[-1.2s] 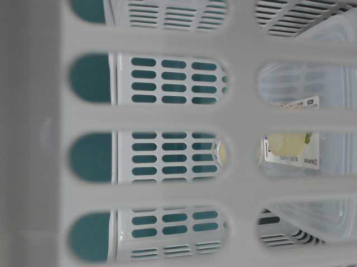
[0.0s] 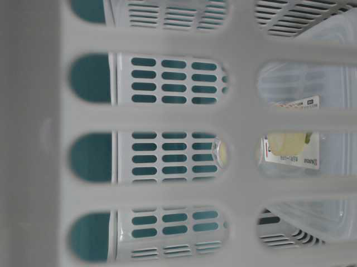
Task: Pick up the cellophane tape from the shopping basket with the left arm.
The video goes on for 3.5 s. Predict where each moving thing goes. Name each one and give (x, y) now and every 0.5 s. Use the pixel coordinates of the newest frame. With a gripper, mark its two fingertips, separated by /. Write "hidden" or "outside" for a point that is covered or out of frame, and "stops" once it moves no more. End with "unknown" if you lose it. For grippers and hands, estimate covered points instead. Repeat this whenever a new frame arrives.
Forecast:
yellowish cellophane tape roll: (286, 137) (286, 137) (286, 137) (286, 137) (289, 138) (232, 138) (132, 140) (66, 142)
black robot gripper: outside outside outside (290, 126)/(257, 116) (316, 135)/(290, 126) (244, 141)/(232, 131) (133, 142)/(127, 132) (61, 142)/(59, 132)

